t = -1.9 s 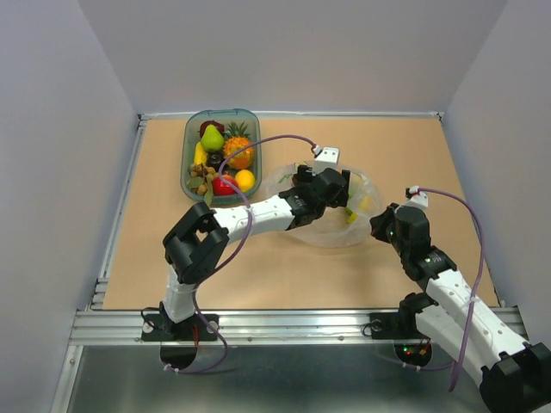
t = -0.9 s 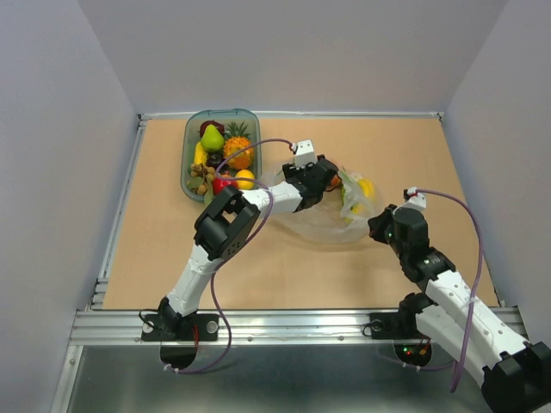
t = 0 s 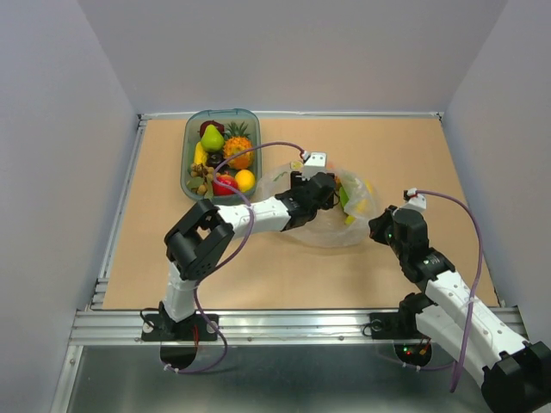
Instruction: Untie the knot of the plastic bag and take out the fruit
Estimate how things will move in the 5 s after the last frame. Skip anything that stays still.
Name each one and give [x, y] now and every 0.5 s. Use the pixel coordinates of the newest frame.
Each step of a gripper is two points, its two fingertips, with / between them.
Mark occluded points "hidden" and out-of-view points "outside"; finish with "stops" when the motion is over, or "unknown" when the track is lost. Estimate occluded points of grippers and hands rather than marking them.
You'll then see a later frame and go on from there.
robot's left gripper: [305, 192]/[326, 194] [302, 171]/[326, 177] [216, 138]/[240, 132] [200, 153]/[224, 147] [204, 149]/[231, 141] [287, 163]/[317, 168] [309, 185]/[336, 190] [311, 172]/[337, 172] [313, 170]/[338, 169] [320, 171]/[339, 171] [309, 172]/[329, 173]

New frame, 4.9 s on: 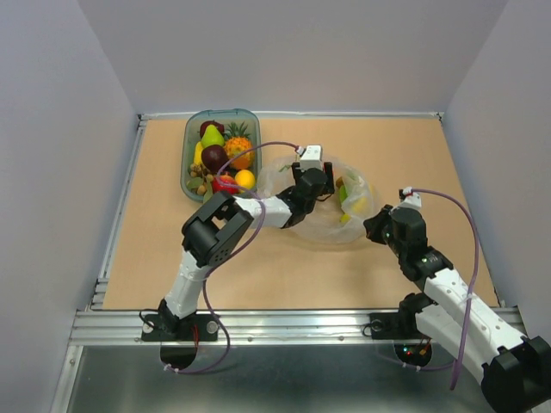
orange: hidden [324, 175] [307, 161] hidden hidden hidden [226, 118] stops
yellow banana bunch: [356, 199] [356, 199] [355, 199] [354, 199] [354, 199] [354, 199] [354, 199] [354, 199] [350, 205] [348, 213] [349, 215]
green starfruit: [344, 194] [344, 195] [343, 196] [343, 197] [343, 197] [343, 197] [343, 197] [343, 197] [340, 204] [339, 212] [343, 212]
robot's left gripper: [311, 176]/[330, 176] [312, 174]/[332, 178] [253, 131]/[276, 130] [219, 118]/[239, 114] [212, 121]/[235, 118] [216, 121]/[242, 116] [256, 147]/[284, 148] [283, 189]/[308, 195] [294, 205]/[318, 210] [297, 210]/[321, 215] [314, 200]/[338, 209]
robot's right gripper: [364, 220]/[364, 220] [364, 220]/[364, 220] [363, 222]/[363, 222] [362, 226]/[362, 226] [362, 219]/[362, 219] [357, 209]/[376, 213] [352, 175]/[380, 180] [362, 190]/[362, 190] [328, 190]/[328, 190] [373, 197]/[373, 197] [374, 219]/[374, 219]

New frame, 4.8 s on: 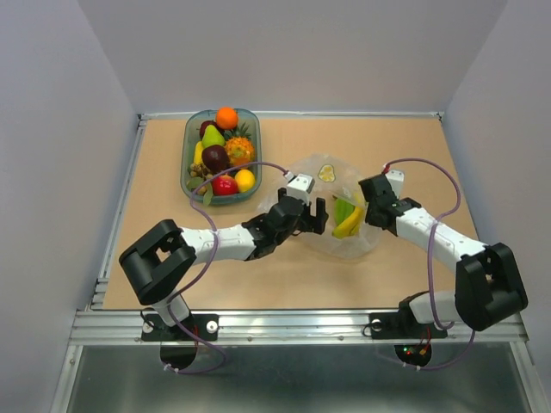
yellow banana bunch: [350, 214] [346, 215] [344, 213] [341, 212] [348, 206] [326, 170] [244, 143] [208, 142] [214, 146] stops
green starfruit: [343, 212] hidden hidden hidden hidden [319, 216] [319, 216] [319, 216] [319, 216] [319, 216] hidden
robot's left gripper: [303, 207]/[328, 215] [330, 197]/[351, 206] [340, 220]/[352, 226] [329, 225]/[337, 230] [335, 231]/[341, 238] [331, 196]/[337, 205] [235, 133]/[245, 131] [220, 140]/[228, 137] [218, 136]/[241, 130] [263, 149]/[291, 148] [317, 208]/[341, 216]
robot's right gripper: [378, 217]/[378, 217] [372, 215]/[372, 215] [370, 216]/[370, 216] [370, 214]/[370, 214] [370, 214]/[370, 214] [370, 212]/[370, 212] stops

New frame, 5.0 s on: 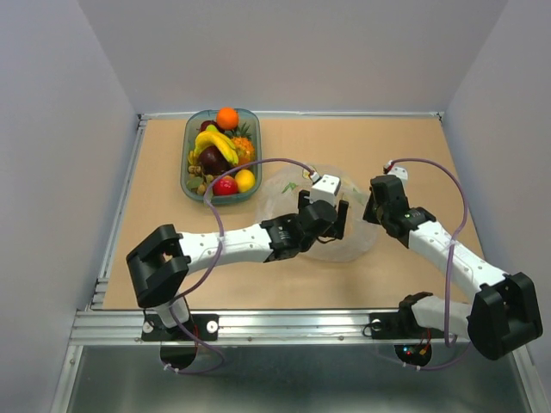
robot's left gripper: [318, 211]/[342, 218] [314, 212]/[338, 216] [310, 206]/[334, 209] [319, 208]/[322, 208] [316, 211]/[316, 211] [301, 210]/[327, 216] [303, 214]/[325, 219] [309, 206]/[327, 212] [298, 164]/[316, 171] [241, 129]/[260, 129] [231, 121]/[249, 123]

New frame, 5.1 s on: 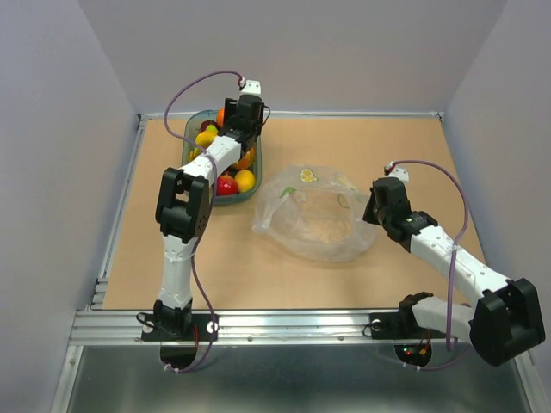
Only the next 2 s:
translucent plastic bag: [315, 213] [318, 213] [356, 196] [377, 190] [382, 189]
robot's left gripper: [231, 121]/[251, 124] [233, 121]/[256, 124] [195, 100]/[226, 94] [124, 174]/[155, 159] [115, 219]/[145, 203]
robot's right gripper: [368, 209]/[368, 209] [370, 207]/[370, 207] [405, 195]/[409, 198] [405, 183]/[434, 197] [442, 201]/[471, 212]

